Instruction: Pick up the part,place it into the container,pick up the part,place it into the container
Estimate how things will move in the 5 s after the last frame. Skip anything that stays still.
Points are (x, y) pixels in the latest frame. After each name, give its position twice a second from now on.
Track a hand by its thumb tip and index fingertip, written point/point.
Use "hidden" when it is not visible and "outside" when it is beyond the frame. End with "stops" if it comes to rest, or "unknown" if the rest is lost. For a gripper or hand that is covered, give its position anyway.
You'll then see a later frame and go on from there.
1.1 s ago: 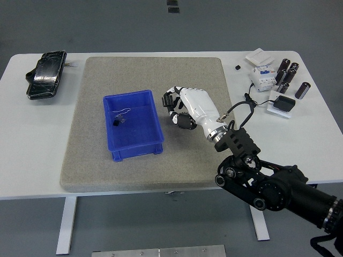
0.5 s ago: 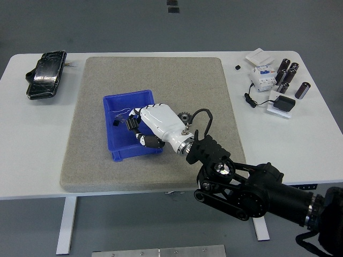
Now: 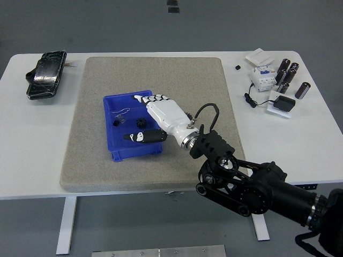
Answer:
large black gear: (184, 120) (184, 120) (184, 120) (184, 120) (185, 120) (175, 102) (132, 122) (122, 130) (119, 129) stops
white and black robot hand: (124, 137)/(132, 96) (179, 109)/(192, 79) (181, 126)/(191, 99) (176, 132)/(183, 106) (183, 128)/(186, 112) (173, 110)/(176, 94) (132, 132)/(132, 110) (131, 135)/(129, 107) (151, 108)/(160, 77) (215, 85)/(231, 61) (269, 78)/(287, 58)

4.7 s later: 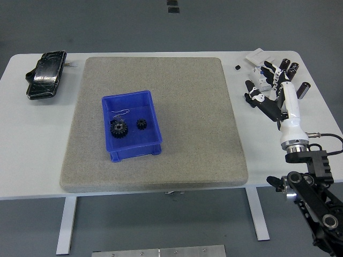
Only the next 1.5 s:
white and black robot hand: (247, 81)/(265, 63) (284, 76)/(302, 55) (292, 68)/(309, 52) (304, 65)/(320, 52)

